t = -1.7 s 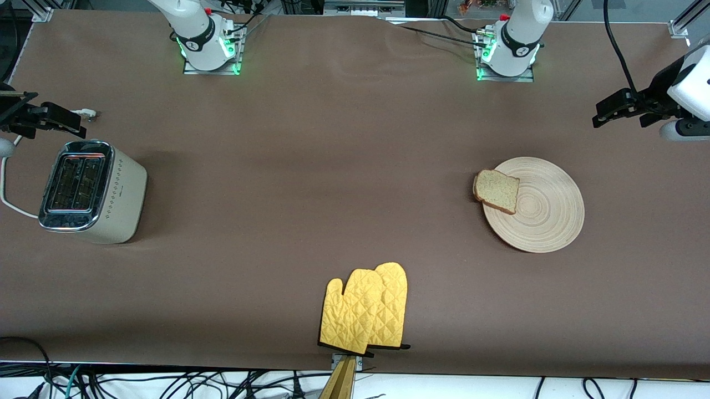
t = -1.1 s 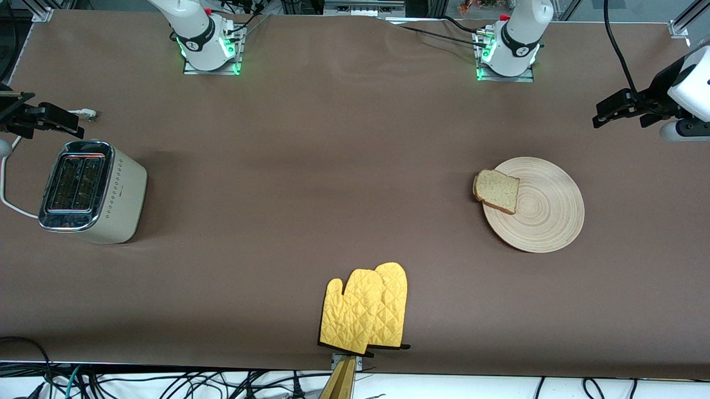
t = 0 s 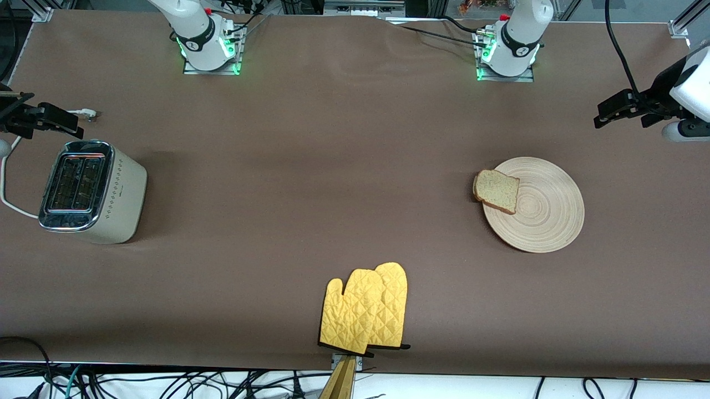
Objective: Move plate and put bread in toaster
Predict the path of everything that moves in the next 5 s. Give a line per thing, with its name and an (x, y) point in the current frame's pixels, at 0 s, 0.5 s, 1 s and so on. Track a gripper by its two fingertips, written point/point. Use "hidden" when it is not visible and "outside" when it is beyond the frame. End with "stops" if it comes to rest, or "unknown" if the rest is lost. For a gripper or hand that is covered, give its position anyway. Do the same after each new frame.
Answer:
robot's left gripper: (597, 123)/(641, 122) (597, 124)/(640, 123) (597, 124)/(640, 123) (597, 124)/(640, 123) (597, 124)/(640, 123) (596, 125)/(639, 124) (597, 143)/(638, 140) (606, 165)/(644, 163) (614, 179)/(645, 183) (605, 187)/(627, 196) (606, 196)/(620, 205)

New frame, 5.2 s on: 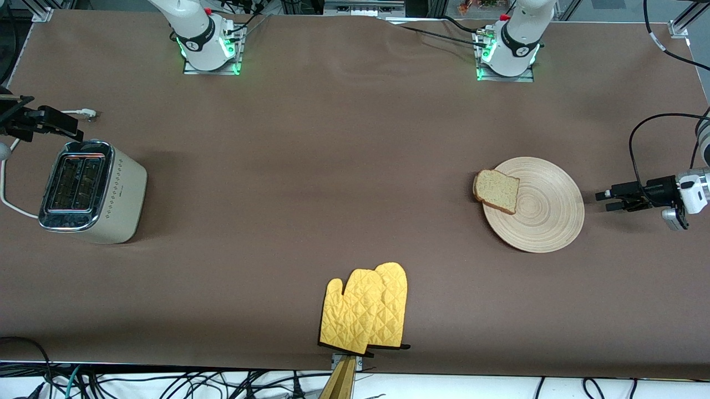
round wooden plate: (534, 204) (534, 204) (534, 204) (534, 204) (534, 204) (533, 204) (532, 204) (532, 205) (523, 207) (513, 210) (488, 216)
slice of bread: (497, 191) (497, 191) (497, 191) (497, 191) (496, 191) (495, 192) (495, 192) (493, 193) (485, 195) (475, 196) (450, 202)
robot's left gripper: (597, 198)/(606, 207) (583, 198)/(588, 207) (579, 198)/(581, 206) (570, 199)/(572, 205) (564, 201)/(564, 204) (561, 202)/(561, 203) (561, 202)/(561, 202) (560, 202)/(560, 202) (552, 204)/(552, 205) (544, 207)/(543, 208) (518, 214)/(518, 215)
robot's right gripper: (33, 137)/(79, 137) (33, 137)/(79, 137) (32, 137)/(78, 137) (30, 137)/(76, 138) (28, 136)/(74, 138) (28, 137)/(73, 138) (28, 138)/(74, 139) (20, 136)/(65, 139) (20, 137)/(66, 139) (24, 138)/(69, 140) (30, 150)/(74, 153)

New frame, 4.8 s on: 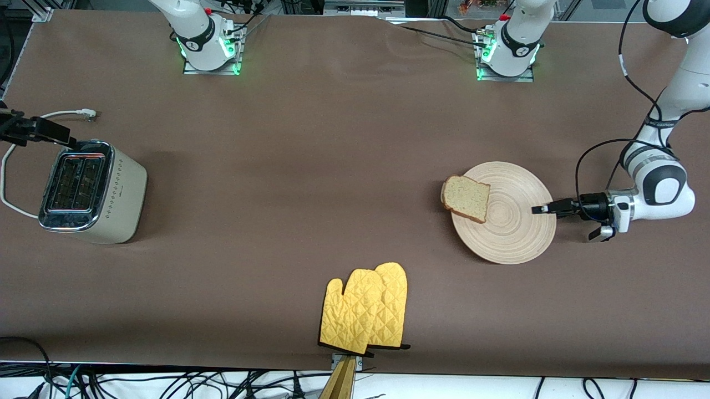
round wooden plate: (504, 213) (466, 219) (414, 211) (374, 203) (351, 196) (332, 195) (335, 199) (337, 202) stops
slice of bread: (466, 198) (426, 206) (373, 203) (333, 199) (312, 191) (294, 191) (297, 195) (300, 199) stops
robot's left gripper: (532, 211)/(532, 211) (496, 216)/(496, 216) (441, 204)/(442, 205) (401, 193)/(401, 193) (378, 183)/(379, 184) (364, 188)/(365, 189) (366, 192)/(367, 193) (368, 195)/(369, 195) (367, 196)/(370, 198) (391, 208)/(397, 214) (453, 211)/(461, 219)
robot's right gripper: (28, 142)/(72, 145) (31, 151)/(75, 154) (29, 152)/(72, 155) (38, 156)/(79, 158) (42, 157)/(83, 159) (75, 168)/(109, 169) (117, 185)/(142, 186) (145, 187)/(164, 190) (172, 187)/(186, 191) (195, 190)/(207, 194) (208, 193)/(216, 197)

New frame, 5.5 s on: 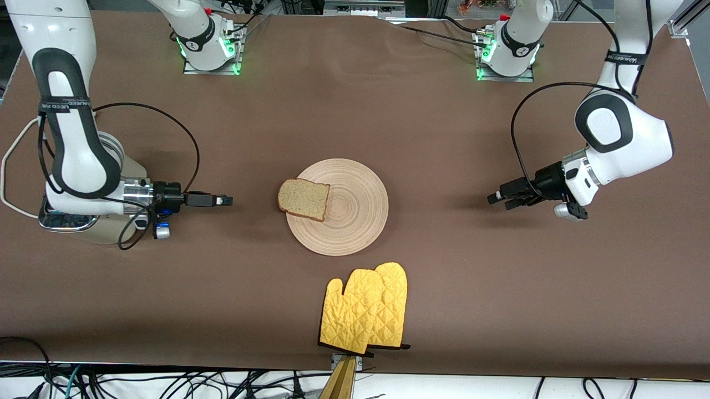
slice of bread: (304, 199) (304, 199) (304, 199) (304, 199) (304, 199) (304, 199) (305, 199) (305, 200) (292, 207) (258, 206) (191, 176)
robot's left gripper: (489, 201)/(505, 206) (509, 192)/(537, 194) (551, 165)/(588, 163) (575, 139)/(618, 135) (578, 138)/(621, 132) (590, 142)/(632, 135) (591, 143)/(633, 135) (593, 143)/(635, 136) (609, 145)/(650, 137) (617, 146)/(658, 136) (629, 146)/(670, 137)
robot's right gripper: (226, 198)/(232, 200) (244, 199)/(249, 202) (266, 201)/(270, 203) (270, 201)/(275, 202) (275, 200)/(281, 200) (282, 199)/(286, 198) (284, 199)/(287, 198) (285, 199)/(286, 198) (274, 206)/(274, 206) (237, 204)/(238, 204) (176, 179)/(177, 178)

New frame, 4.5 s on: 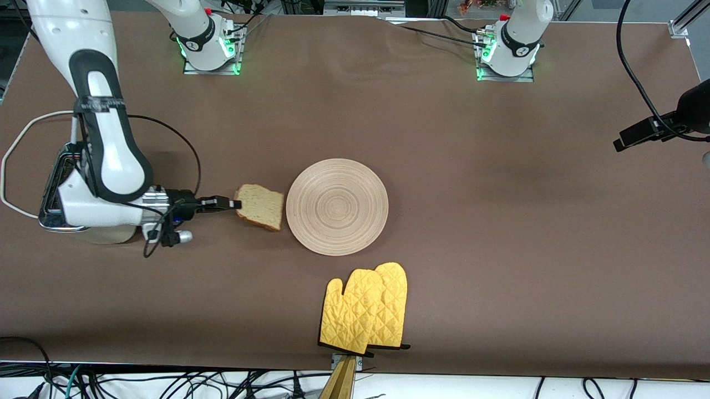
slice of bread: (260, 207) (192, 177) (133, 152) (87, 141) (63, 147) (59, 164) (64, 170) (55, 166) (44, 163) (41, 167) (41, 174)
robot's left gripper: (617, 146)/(658, 136) (629, 146)/(670, 136) (635, 145)/(676, 137) (640, 144)/(680, 137) stops
robot's right gripper: (238, 204)/(239, 204) (178, 180)/(179, 179) (109, 147)/(111, 147) (64, 137)/(66, 137) (38, 145)/(40, 145) (37, 160)/(40, 160) (43, 166)/(45, 167) (30, 162)/(32, 162) (16, 157)/(18, 157) (14, 162)/(17, 162) (17, 174)/(19, 174)

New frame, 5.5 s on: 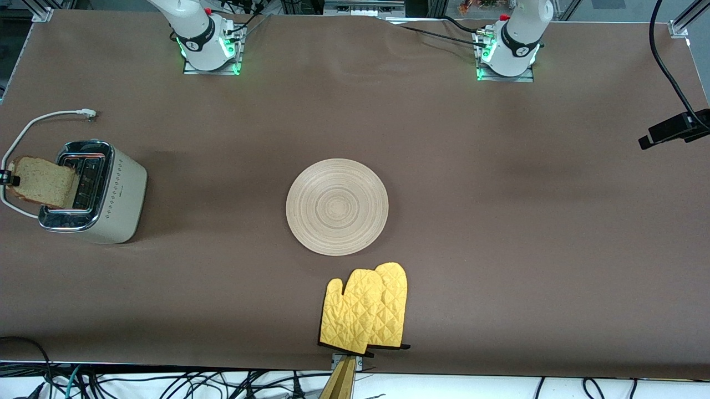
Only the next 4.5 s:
slice of bread: (43, 182) (51, 184) (58, 186) (62, 187) (64, 185) stops
robot's right gripper: (15, 181)/(17, 181) (21, 185)/(24, 186) (44, 192)/(46, 192) (46, 194)/(56, 195) (24, 192)/(58, 194) (23, 173)/(61, 170) (55, 170)/(96, 159) (91, 163)/(132, 157) (58, 147)/(101, 143) (41, 125)/(85, 122)

